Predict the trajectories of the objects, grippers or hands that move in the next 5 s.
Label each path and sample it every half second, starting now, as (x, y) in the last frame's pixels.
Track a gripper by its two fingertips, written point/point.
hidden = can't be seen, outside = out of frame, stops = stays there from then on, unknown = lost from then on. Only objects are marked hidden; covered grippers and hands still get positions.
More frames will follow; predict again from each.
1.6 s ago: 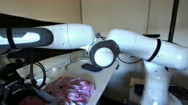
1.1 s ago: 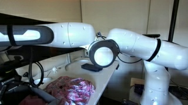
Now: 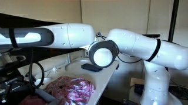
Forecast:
pink cloth: (32, 103) (31, 104) (29, 104) hidden hidden hidden hidden hidden (3, 102) (7, 97) (12, 89)
dark grey fabric box: (26, 99) (24, 100) (22, 102) (21, 102) (21, 102) (20, 102) (16, 102) (10, 103) (7, 103) hidden hidden
gripper: (34, 91)/(14, 103) (34, 98)/outside outside outside outside outside outside outside outside outside outside

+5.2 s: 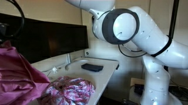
pink cloth: (16, 79) (24, 67) (33, 56) (43, 47) (53, 39) (62, 29) (71, 20) (80, 15) (86, 12) (91, 11) (97, 10)
gripper: (3, 55)/outside (19, 45)/(13, 47) (34, 38)/(29, 39) (47, 30)/(43, 31) (53, 25)/(49, 26) (60, 17)/(57, 18) (69, 8)/(66, 9) (79, 2)/(77, 3) outside/(84, 0) outside/(90, 1) outside/(97, 0)

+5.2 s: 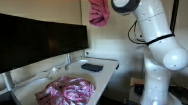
pink cloth: (99, 10) (101, 9) (101, 11) (100, 12) (98, 15) (95, 19) (92, 23) (86, 25) (83, 28) (89, 70) (90, 73)
gripper: outside/(99, 0) outside/(102, 0) (102, 0)/(100, 1) (102, 3)/(100, 4) (99, 6)/(98, 7) (96, 10)/(95, 12) (92, 15)/(91, 16) (87, 17)/(86, 18) (85, 20)/(84, 20) (86, 19)/(83, 21) (87, 18)/(82, 20)

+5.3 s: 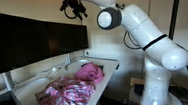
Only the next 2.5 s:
gripper: (87, 17)/(82, 20) (92, 10)/(87, 15) (93, 6)/(86, 11) (90, 8)/(81, 14) (90, 8)/(78, 13) (89, 8)/(78, 13)

